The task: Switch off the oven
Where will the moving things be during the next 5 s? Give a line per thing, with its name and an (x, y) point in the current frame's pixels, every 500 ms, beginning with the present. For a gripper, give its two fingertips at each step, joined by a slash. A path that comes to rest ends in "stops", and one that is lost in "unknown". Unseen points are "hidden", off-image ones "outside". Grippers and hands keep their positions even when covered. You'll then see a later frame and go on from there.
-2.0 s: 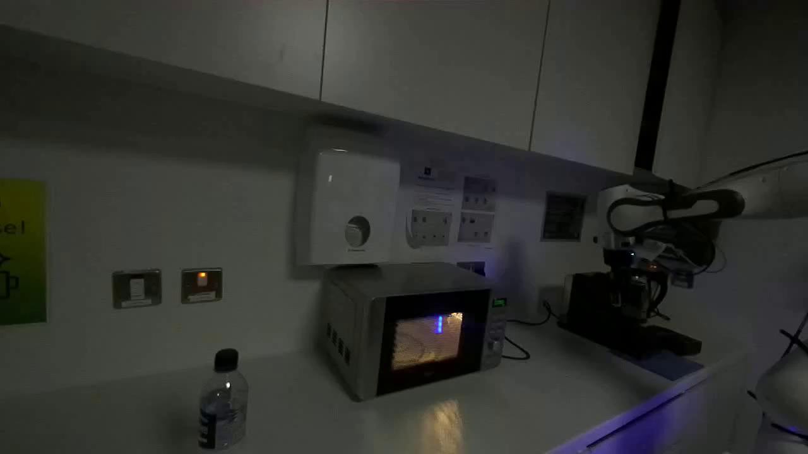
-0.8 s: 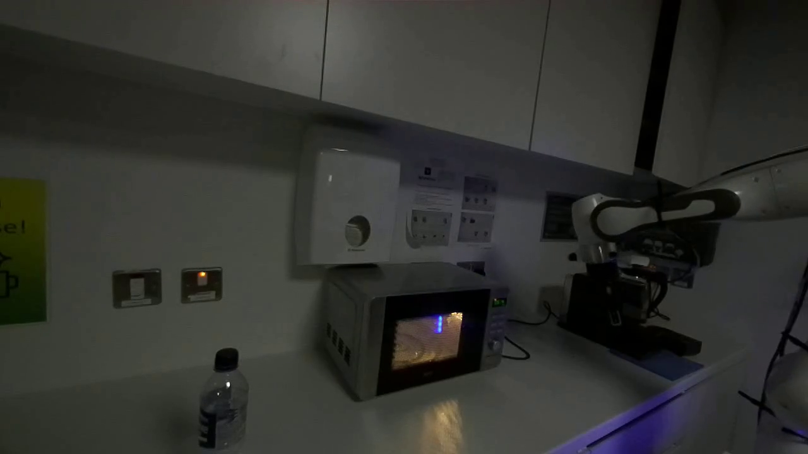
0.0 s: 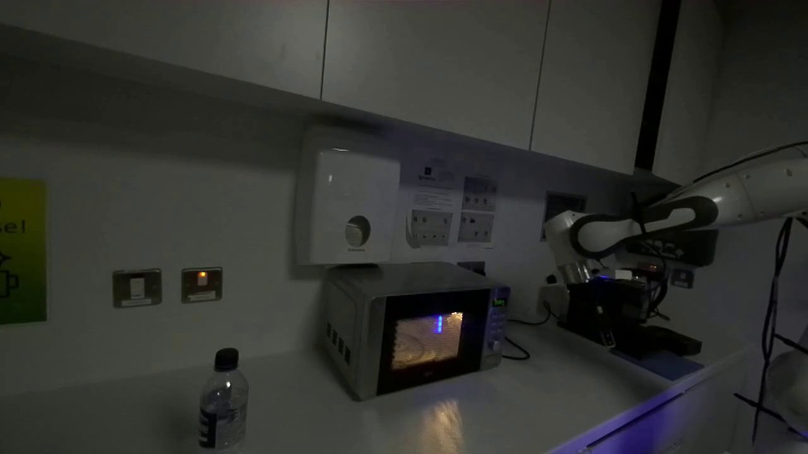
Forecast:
gripper: (596, 338)/(609, 346) (568, 336)/(581, 349) (548, 331)/(562, 346) (531, 332)/(540, 344) (521, 337)/(522, 339) (521, 342)/(521, 342) (521, 343)/(521, 344) (520, 361)/(520, 361) (519, 369)/(519, 369) (517, 360)/(517, 361) (513, 347)/(513, 347)

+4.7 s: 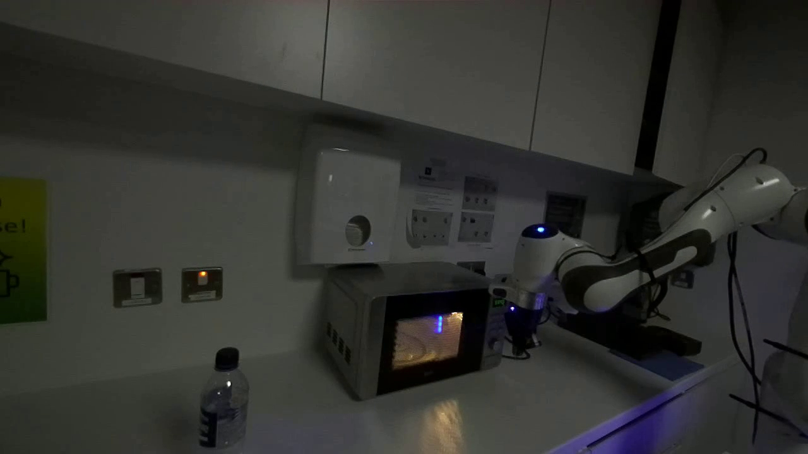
gripper: (515, 353)/(515, 354) (510, 344)/(510, 344) (505, 339)/(506, 340) (505, 337)/(505, 337) (498, 337)/(498, 337) stops

